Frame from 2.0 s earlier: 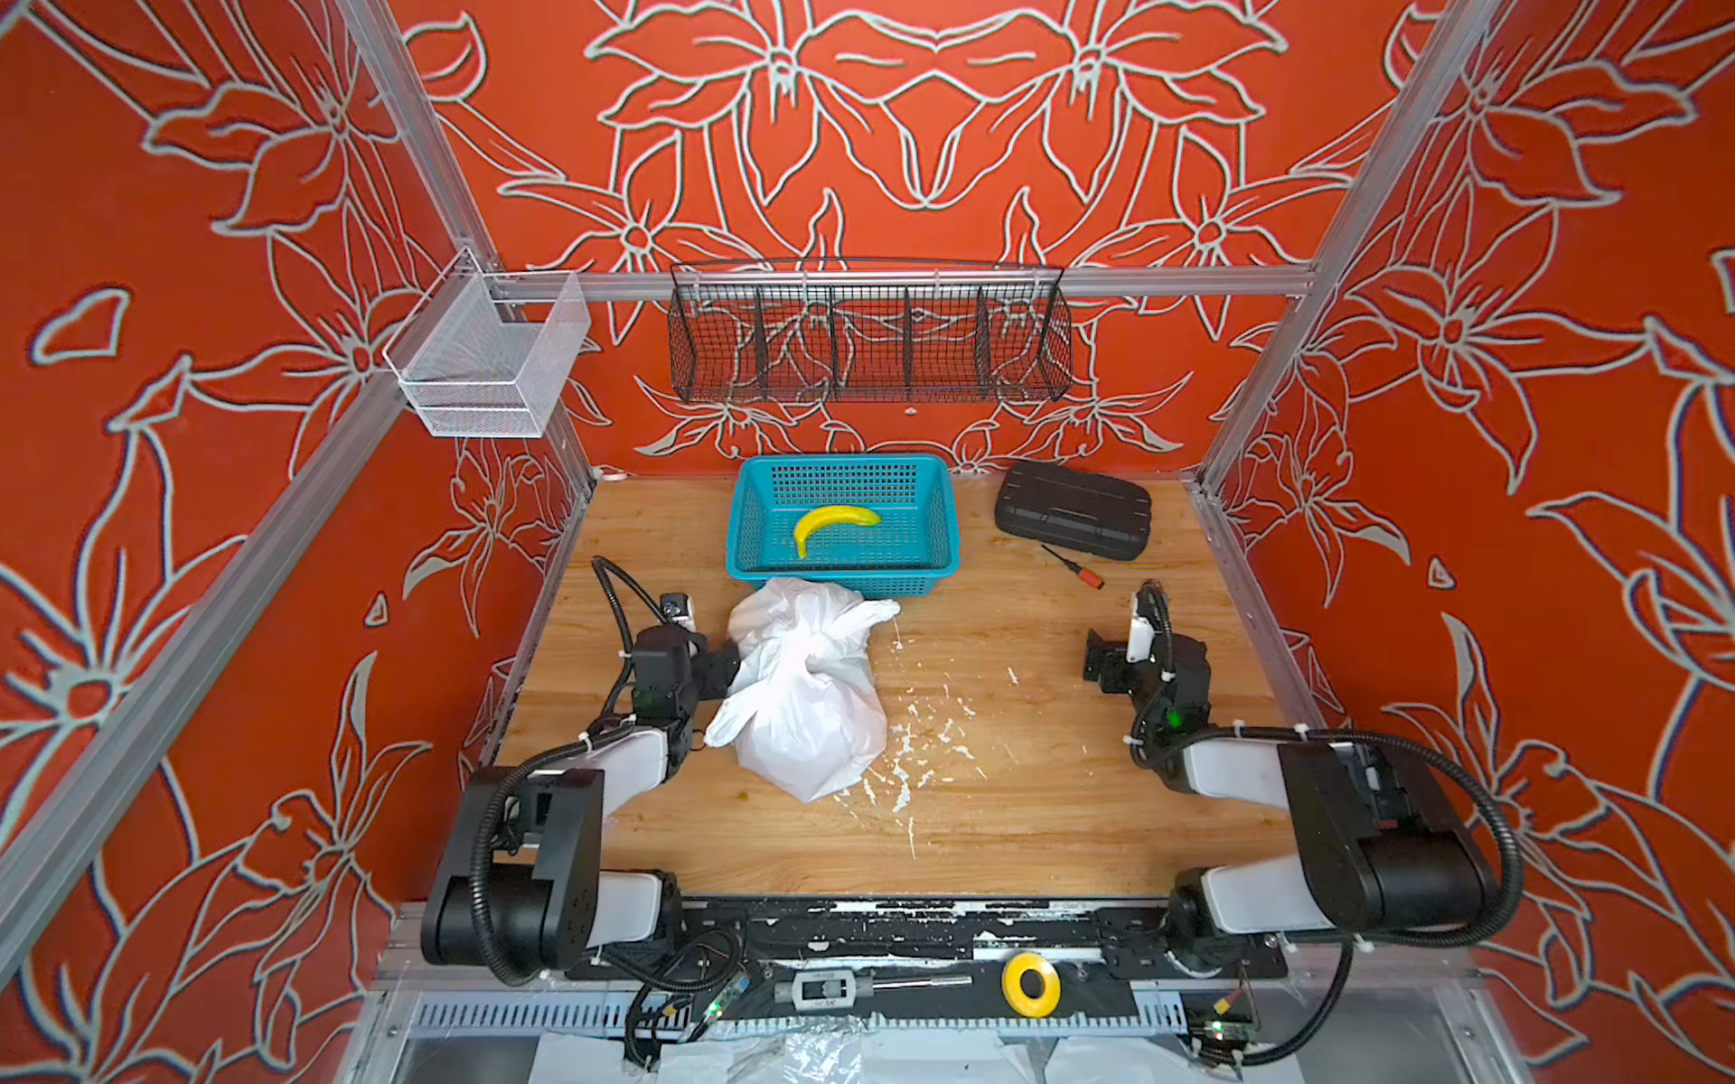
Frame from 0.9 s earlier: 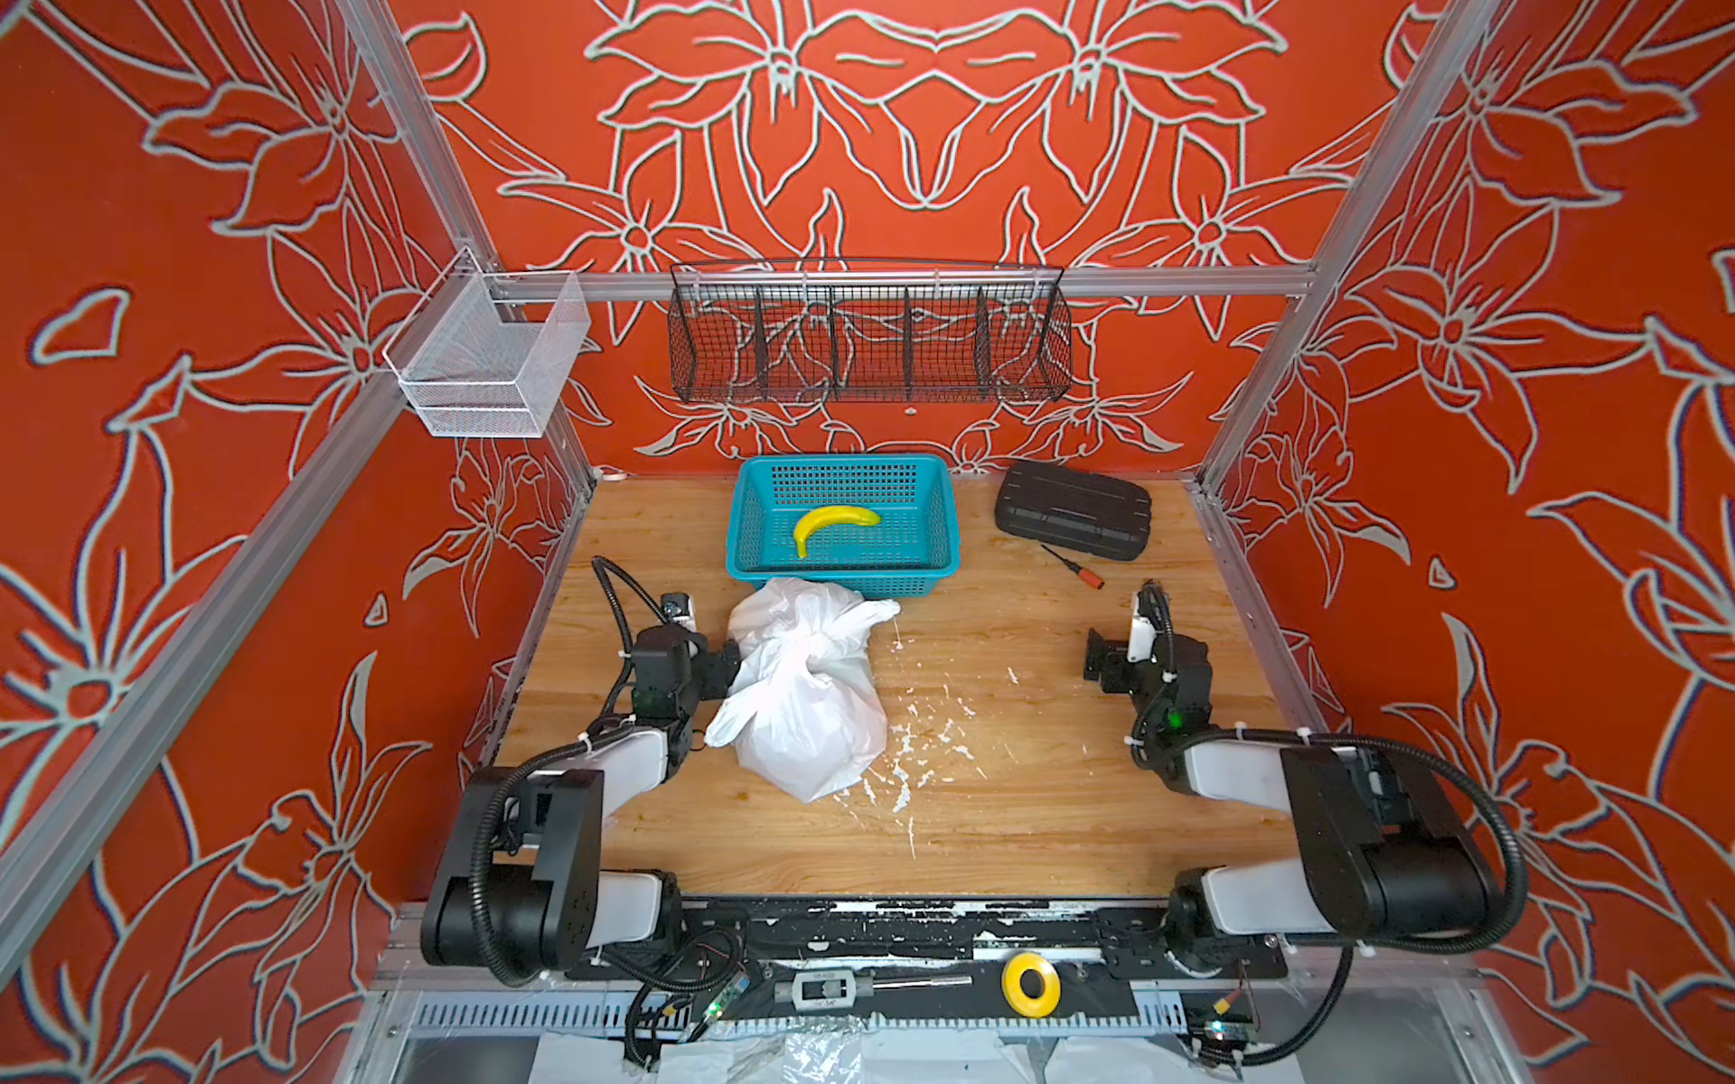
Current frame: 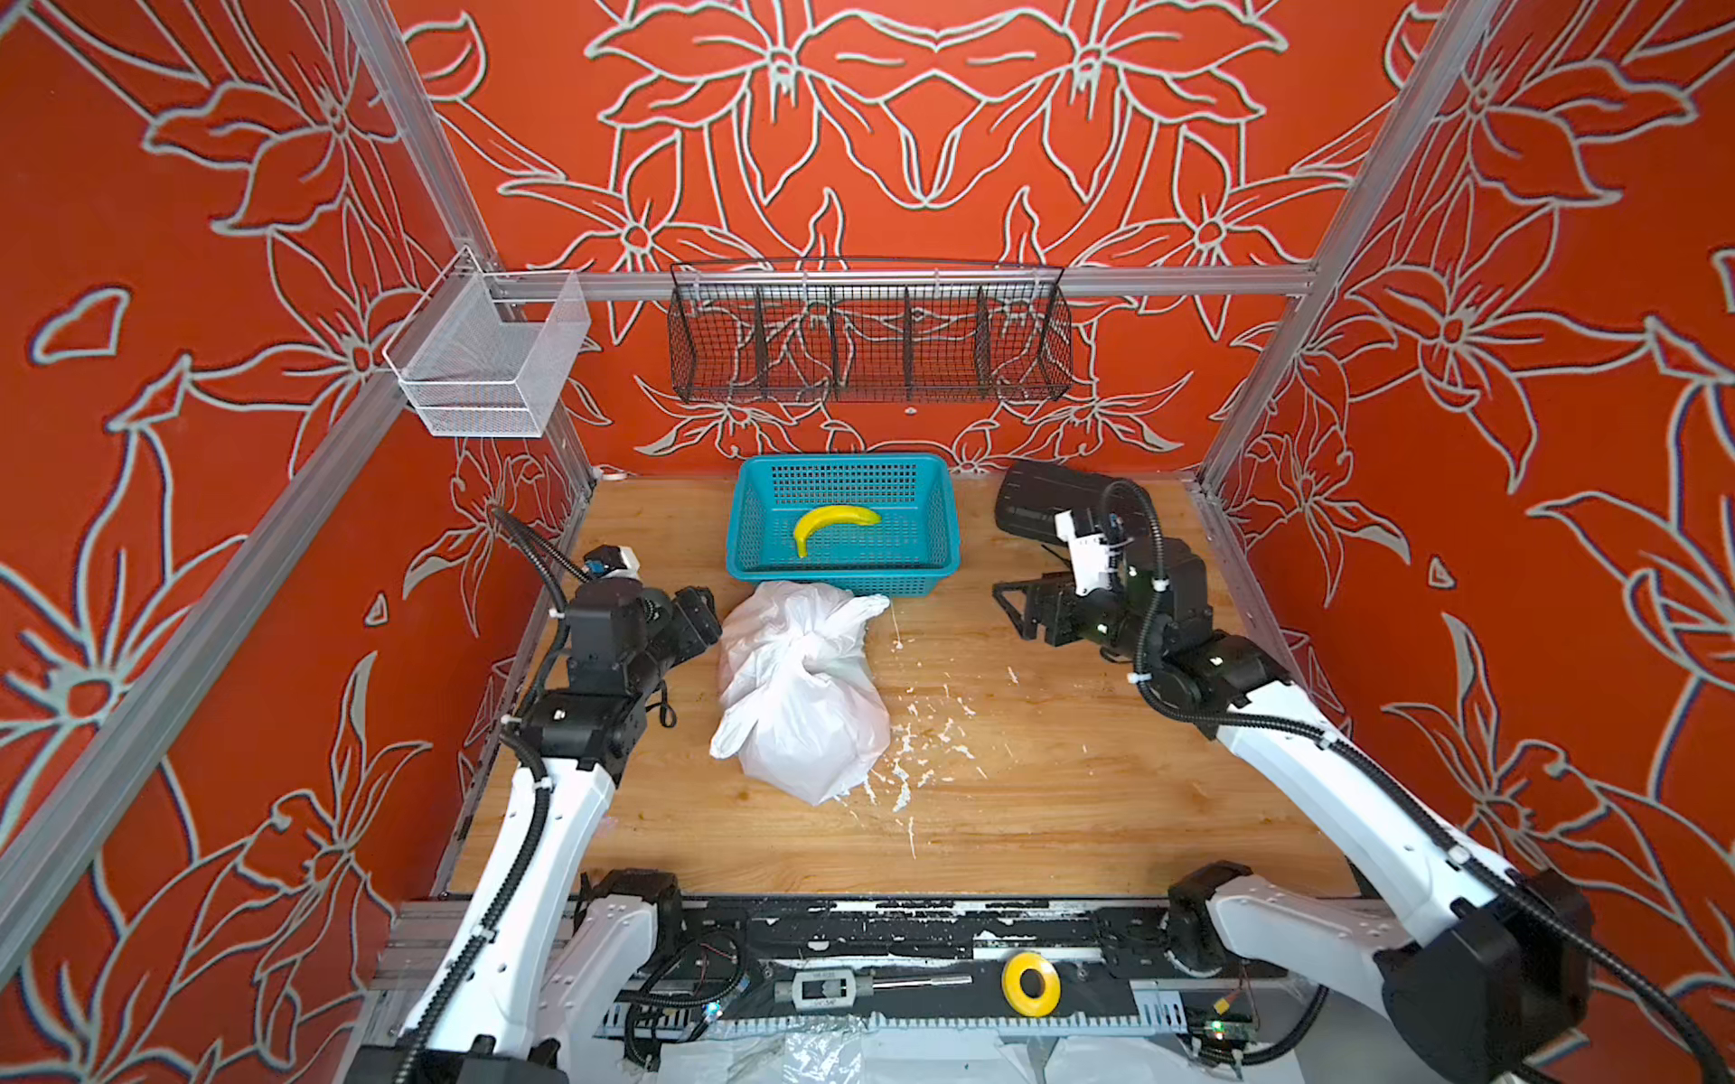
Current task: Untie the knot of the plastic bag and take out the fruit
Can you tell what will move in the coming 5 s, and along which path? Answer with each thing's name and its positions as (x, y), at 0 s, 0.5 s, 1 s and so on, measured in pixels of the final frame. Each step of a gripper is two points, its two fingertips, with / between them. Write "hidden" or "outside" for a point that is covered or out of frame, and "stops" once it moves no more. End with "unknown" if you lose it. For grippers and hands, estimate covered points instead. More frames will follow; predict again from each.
left gripper: (718, 631)/(708, 593) (789, 621)/(781, 583) (795, 621)/(791, 596) (798, 621)/(799, 608) (790, 622)/(793, 611) (789, 629)/(792, 615) (818, 646)/(821, 613) (816, 658)/(819, 632) (804, 659)/(807, 644) (777, 654)/(779, 640) (797, 653)/(802, 618)
right gripper: (1025, 637)/(995, 588) (905, 713)/(865, 675) (874, 731)/(836, 693) (857, 741)/(826, 708) (898, 724)/(884, 708) (917, 715)/(900, 700) (893, 715)/(861, 690) (886, 707)/(852, 681) (889, 693)/(870, 676) (920, 696)/(906, 682) (916, 707)/(880, 674)

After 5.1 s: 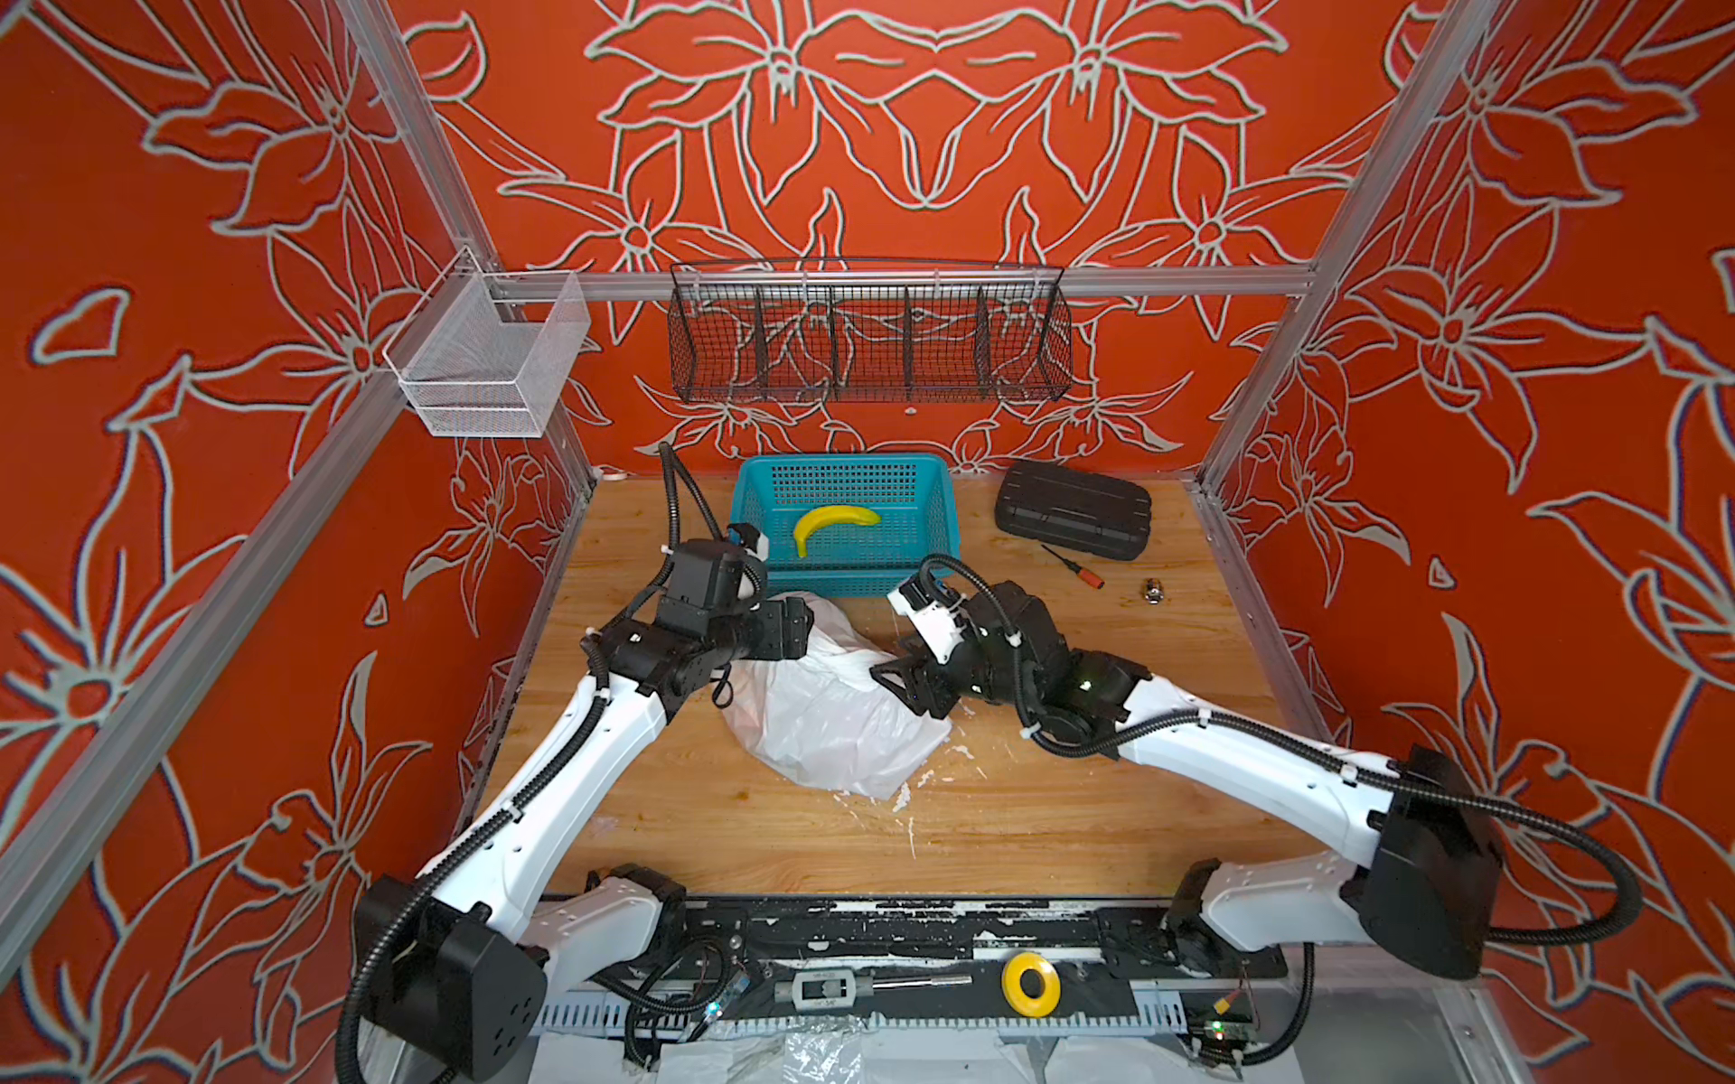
left gripper: (802, 653)/(808, 612) (792, 686)/(816, 645) (779, 667)/(797, 638) (764, 640)/(770, 626) (757, 647)/(764, 625) (749, 655)/(759, 624) (765, 661)/(776, 630) (797, 664)/(808, 642) (811, 650)/(816, 634) (813, 653)/(819, 640) (778, 665)/(779, 650)
right gripper: (914, 710)/(873, 672) (897, 702)/(854, 672) (902, 694)/(874, 671) (908, 688)/(892, 672) (905, 674)/(878, 648) (901, 659)/(865, 625) (892, 655)/(853, 622) (878, 659)/(843, 634) (876, 640)/(843, 615) (873, 634)/(843, 612) (937, 615)/(916, 595)

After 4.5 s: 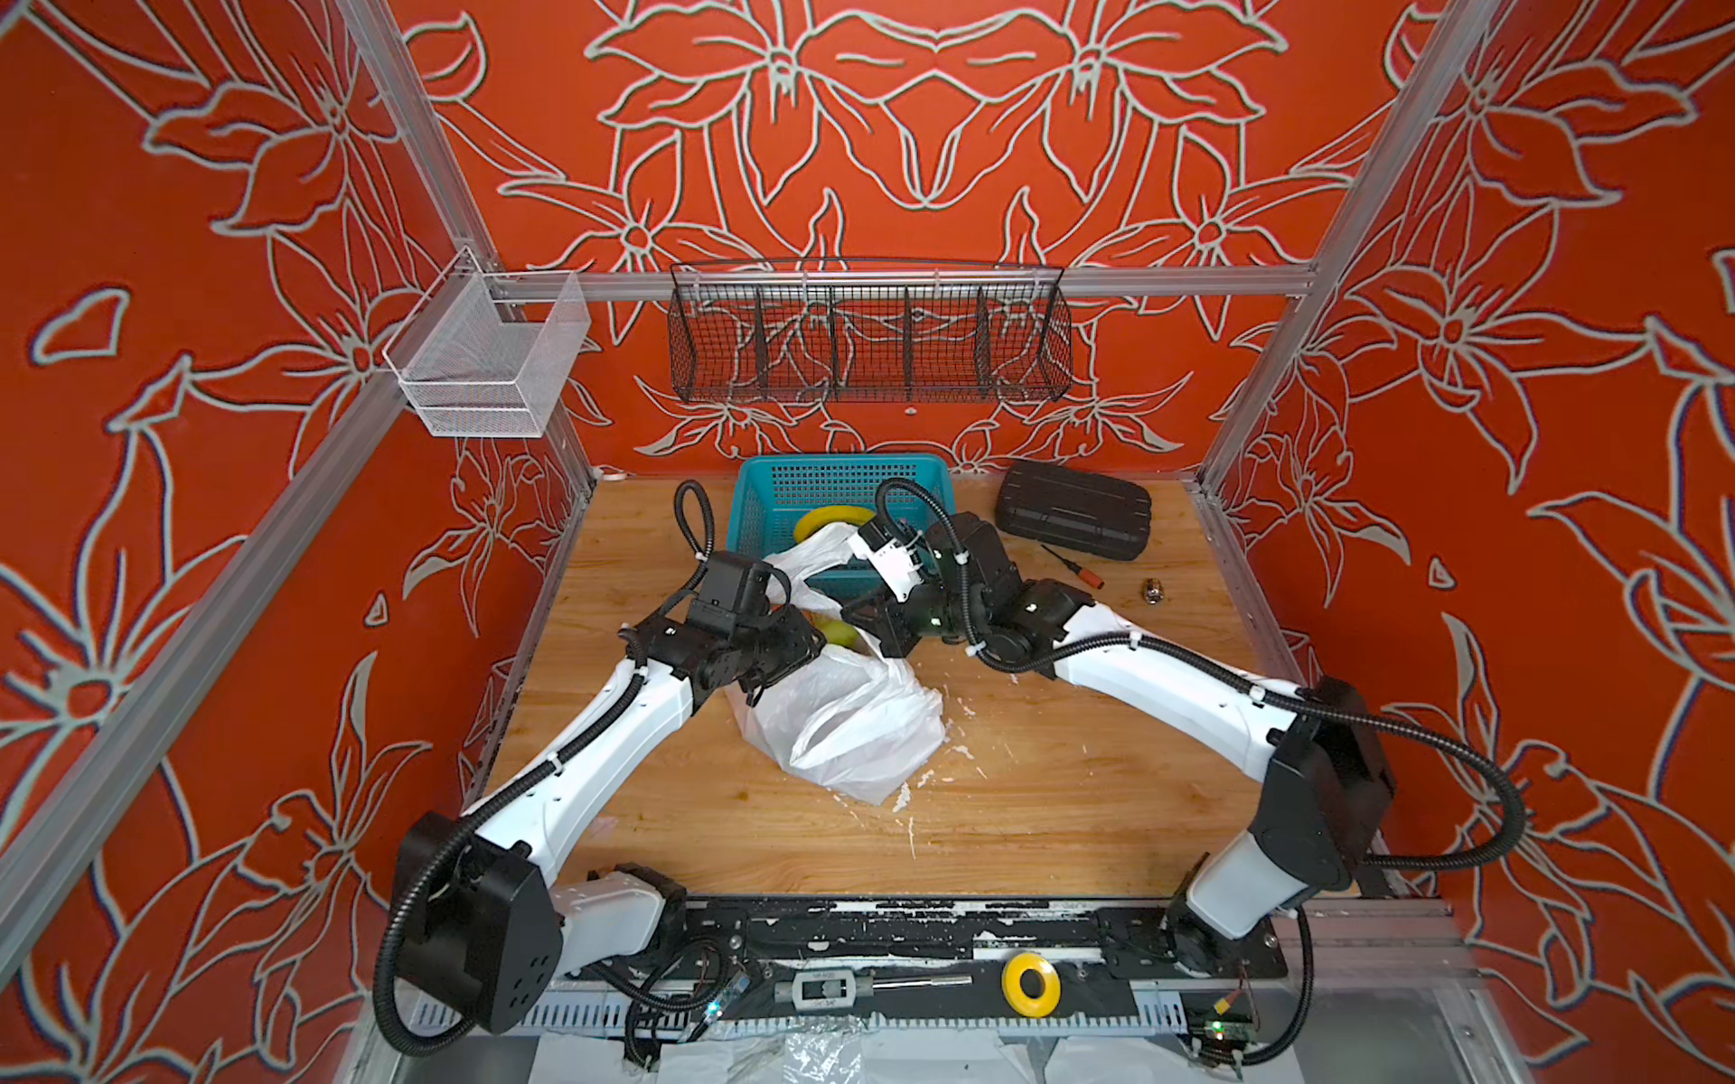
green fruit: (843, 637) (858, 635) (873, 634) (875, 637) (878, 639) (883, 646) (886, 650) (878, 637) stops
orange fruit: hidden hidden (797, 645) hidden hidden (821, 648) hidden (832, 648) hidden hidden hidden
left gripper: (813, 653)/(819, 640) (778, 665)/(779, 650) (743, 677)/(740, 661) (770, 664)/(783, 635) (797, 650)/(826, 610) (811, 674)/(852, 633) (842, 650)/(872, 629) (836, 584)/(854, 559) (811, 518)/(813, 501) (800, 550)/(800, 509) (824, 607)/(819, 569)
right gripper: (873, 634)/(843, 612) (937, 615)/(916, 595) (1000, 596)/(989, 577) (991, 609)/(962, 576) (981, 621)/(935, 575) (959, 623)/(915, 588) (939, 623)/(922, 606) (937, 641)/(927, 629) (895, 783)/(884, 772) (903, 797)/(865, 778) (914, 699)/(878, 656)

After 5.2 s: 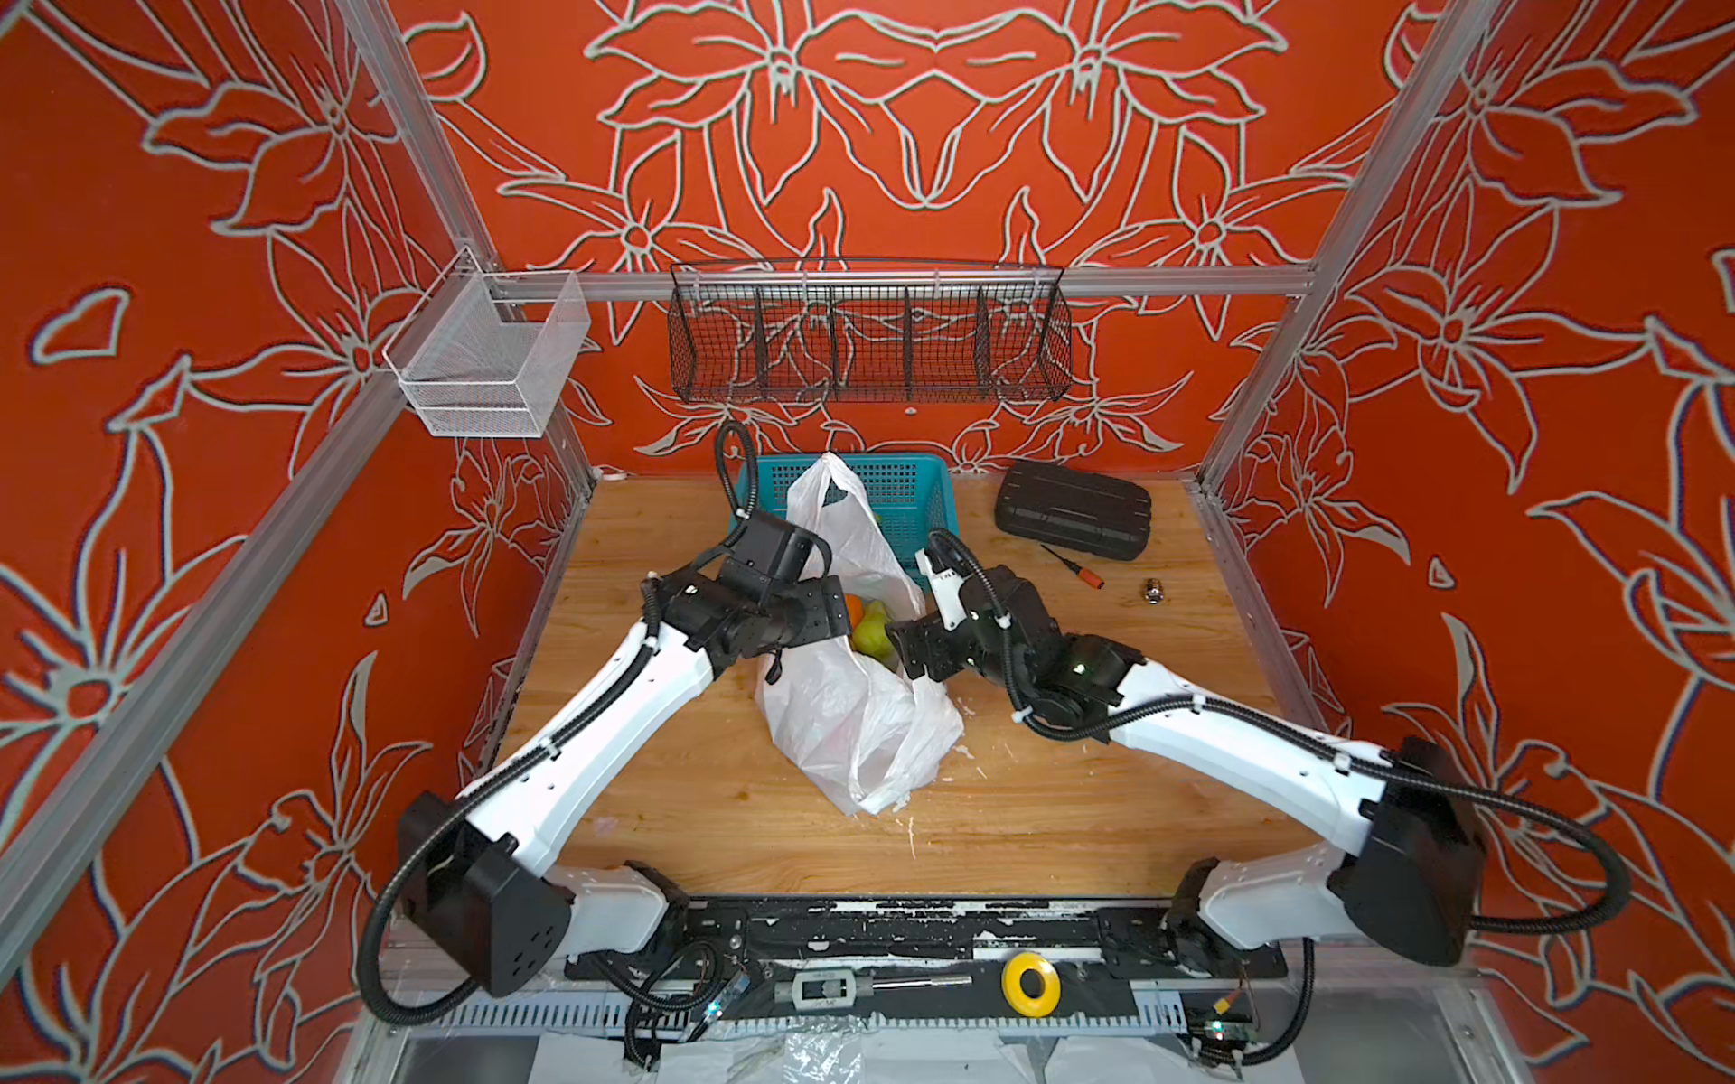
white plastic bag: (851, 656) (856, 668) (861, 680) (860, 683) (851, 687) (850, 693) (854, 700) (860, 709) (865, 718) (865, 725) (865, 733)
green fruit: (876, 634) (873, 650) (871, 666) (872, 669) (866, 676) (865, 677) (863, 680) (859, 685) (857, 688) hidden hidden
orange fruit: (846, 615) (837, 641) (829, 667) (825, 668) (828, 664) (828, 664) (826, 665) (823, 668) (821, 669) hidden hidden
left gripper: (846, 631)/(840, 593) (820, 675)/(817, 645) (794, 718)/(794, 697) (839, 674)/(843, 640) (827, 631)/(833, 602) (820, 631)/(827, 604) (813, 655)/(819, 630) (801, 695)/(803, 673) (789, 727)/(789, 708) (782, 738)/(782, 720) (774, 749)/(774, 733)
right gripper: (914, 675)/(886, 629) (943, 650)/(923, 616) (973, 626)/(960, 604) (963, 631)/(929, 591) (914, 712)/(882, 690) (888, 800)/(866, 787) (879, 829)/(862, 813) (880, 795)/(860, 768) (878, 770)/(856, 735) (868, 773)/(845, 737) (858, 775)/(834, 740)

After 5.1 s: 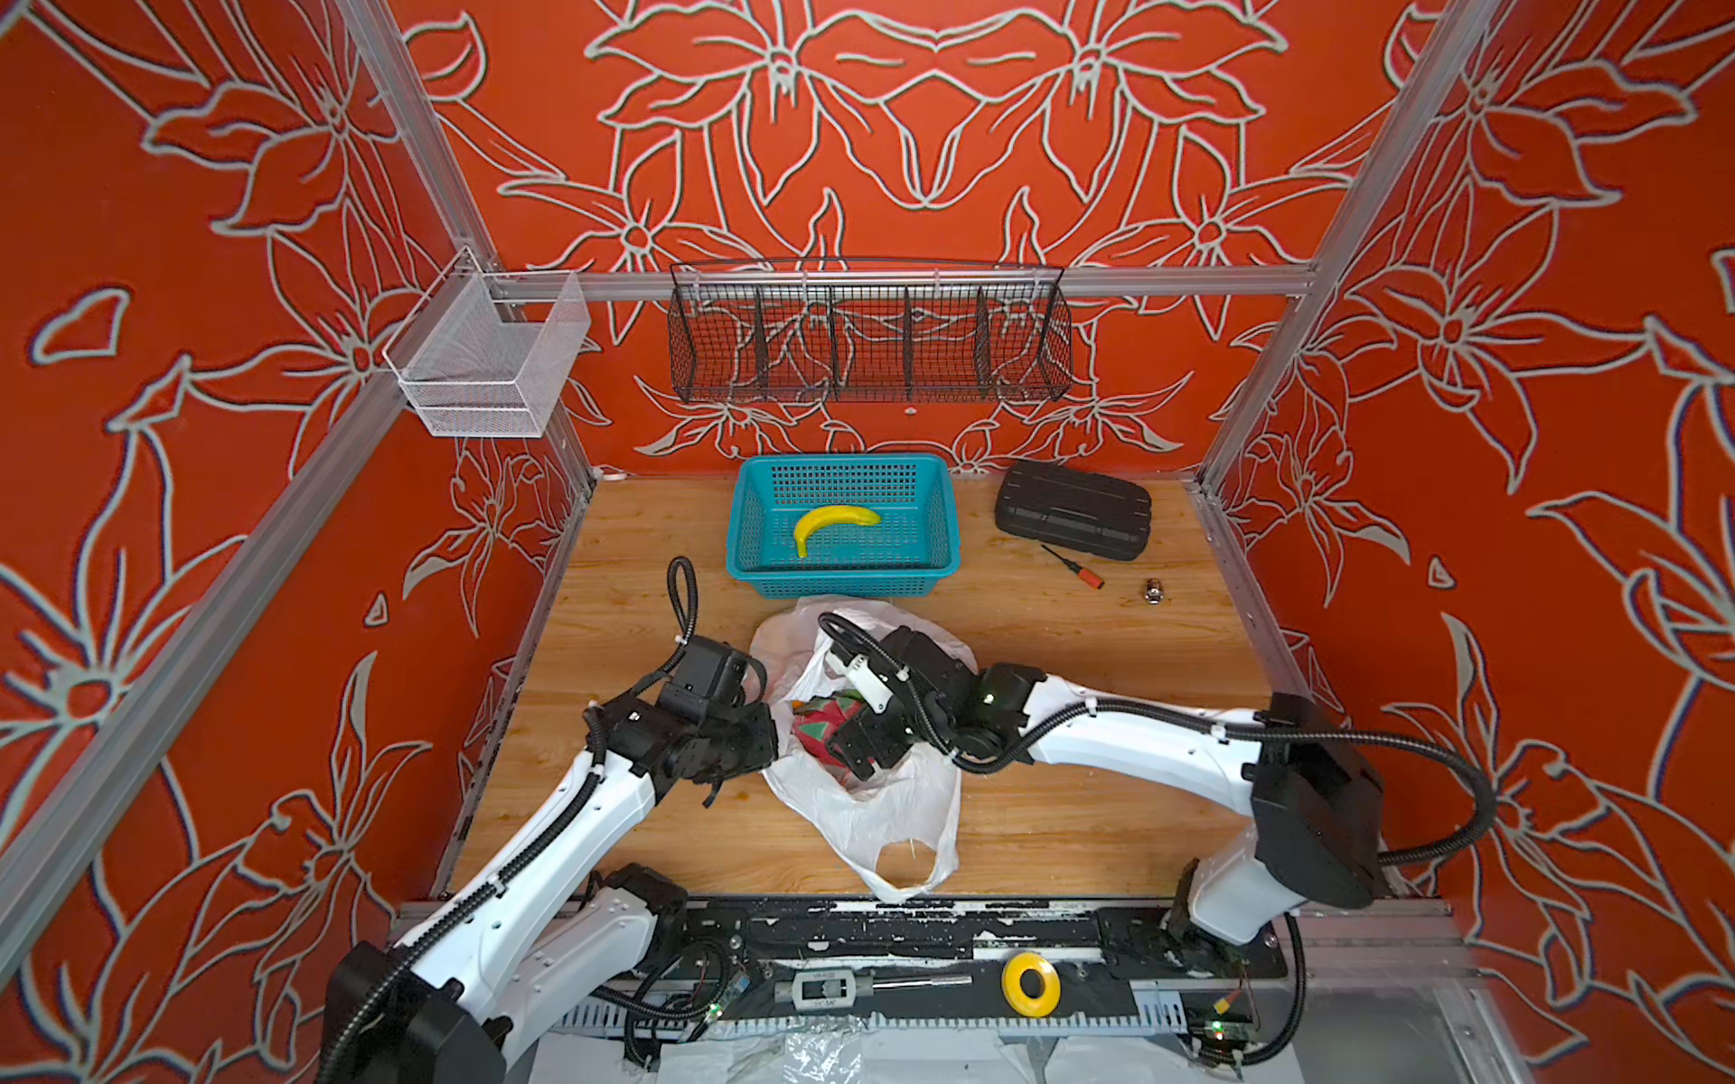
pink dragon fruit: (840, 732) (839, 734) (838, 737) (847, 729) (860, 719) (873, 711) (891, 619) (899, 544) (870, 531) (859, 545) (862, 547)
left gripper: (773, 751)/(773, 734) (770, 753)/(770, 737) (768, 756)/(768, 739) (766, 753)/(766, 737) (765, 749)/(765, 733) (764, 748)/(764, 732) (777, 733)/(775, 704) (781, 655)/(787, 605) (832, 580)/(849, 537) (862, 569)/(881, 526) (862, 566)/(884, 526)
right gripper: (857, 775)/(832, 740) (848, 775)/(822, 740) (839, 775)/(813, 740) (859, 775)/(834, 739) (886, 775)/(864, 738) (895, 765)/(884, 717) (905, 688)/(889, 643) (915, 609)/(891, 567) (892, 588)/(865, 553) stops

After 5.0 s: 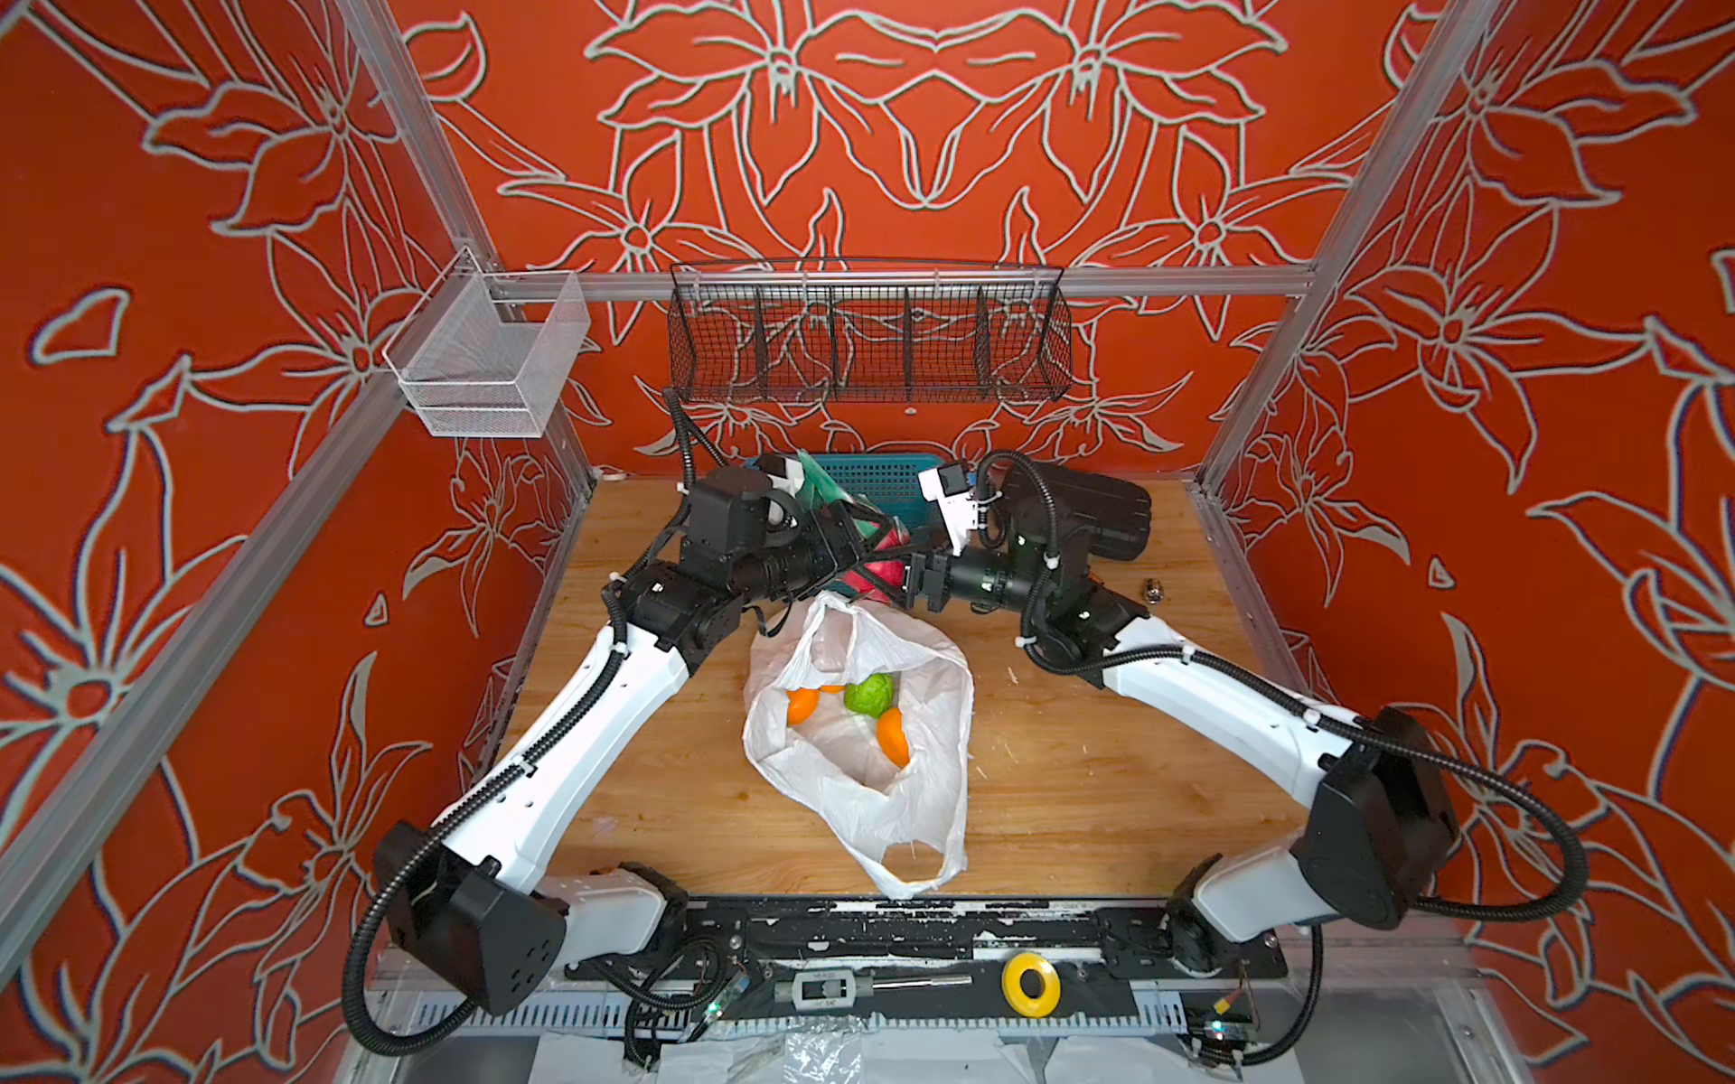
pink dragon fruit: (862, 547) (846, 547) (820, 545) (825, 546) (835, 561) stops
left gripper: (862, 566)/(884, 526) (841, 567)/(864, 524) (806, 569)/(830, 521) (807, 568)/(835, 520) (813, 577)/(843, 534) (819, 580)/(854, 528) (789, 539)/(835, 488) (816, 627)/(853, 574) (808, 730)/(855, 682) (799, 729)/(834, 696) (800, 724)/(822, 698)
right gripper: (892, 599)/(865, 558) (926, 620)/(891, 566) (961, 638)/(922, 579) (978, 651)/(936, 589) (984, 661)/(941, 596) (984, 661)/(938, 596) (984, 661)/(938, 596) (971, 700)/(920, 648) (940, 762)/(888, 721) (913, 782)/(864, 752) (899, 820)/(861, 795)

